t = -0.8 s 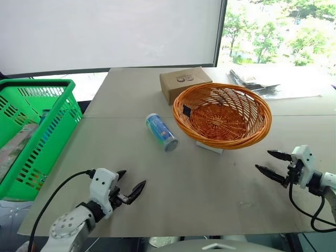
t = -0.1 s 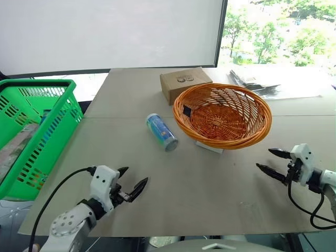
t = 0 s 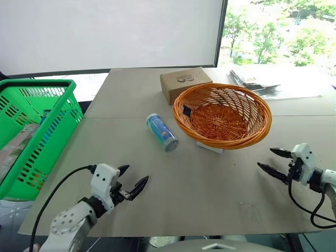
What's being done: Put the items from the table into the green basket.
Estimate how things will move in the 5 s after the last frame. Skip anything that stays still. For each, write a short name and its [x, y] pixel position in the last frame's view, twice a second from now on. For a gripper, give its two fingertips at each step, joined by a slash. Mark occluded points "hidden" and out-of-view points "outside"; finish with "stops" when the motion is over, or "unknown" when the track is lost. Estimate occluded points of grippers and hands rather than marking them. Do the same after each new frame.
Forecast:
orange wicker basket: [222, 115] [217, 115] [217, 116] [230, 105] [269, 76] [290, 88] [301, 94] [293, 91] [276, 87] [269, 86] [275, 86]
blue and green plastic canister: [162, 132] [158, 134] [157, 134] [162, 132] [166, 132] [159, 133] [158, 133] [158, 133] [152, 134] [150, 120] hidden
purple tissue pack: [215, 133] [210, 132] [210, 133] [215, 133] [218, 133] [212, 132] [211, 132] [207, 132] [197, 131] [192, 131] [196, 131]
left gripper: [130, 165]/[149, 176] [127, 154]/[143, 176] [123, 145]/[138, 174] [117, 140]/[135, 170] [115, 131]/[135, 161] [133, 115]/[152, 138] [148, 111]/[154, 132] [163, 123]/[153, 142] [161, 128]/[150, 144] [159, 116]/[152, 128] outside
right gripper: [270, 149]/[257, 163] [250, 131]/[247, 156] [236, 123]/[239, 153] [242, 121]/[243, 139] [266, 99]/[262, 108] [266, 96]/[259, 114] [253, 114]/[247, 137] [240, 136]/[234, 160] [236, 131]/[230, 157] [227, 120]/[223, 148] [210, 100]/[205, 127]

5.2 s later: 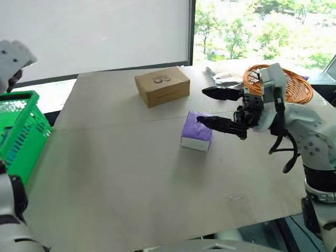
orange wicker basket: [278, 87] [311, 103] [303, 101] [286, 94] [286, 94] [288, 94] [287, 95] [286, 95] [287, 96] [295, 98] [302, 99]
purple tissue pack: [197, 131] [222, 135] [216, 134] [206, 129] [200, 125] [180, 130] [175, 153] [176, 153] [163, 152] [100, 149] [38, 145]
left gripper: outside [0, 84]/[5, 97] [60, 76]/[83, 82] [119, 99]/[137, 117] [128, 108]/[146, 120] [137, 118]/[153, 123] [146, 132]/[162, 141] [159, 153]/[173, 156] [167, 154]/[171, 154] outside outside
right gripper: [202, 91]/[196, 118] [188, 91]/[187, 120] [207, 121]/[202, 143] [215, 129]/[211, 143] [208, 130]/[206, 132] [190, 119]/[188, 128] [197, 123]/[194, 151] [214, 132]/[211, 160] [217, 132]/[214, 158] [210, 116]/[206, 142] [204, 100]/[199, 126]

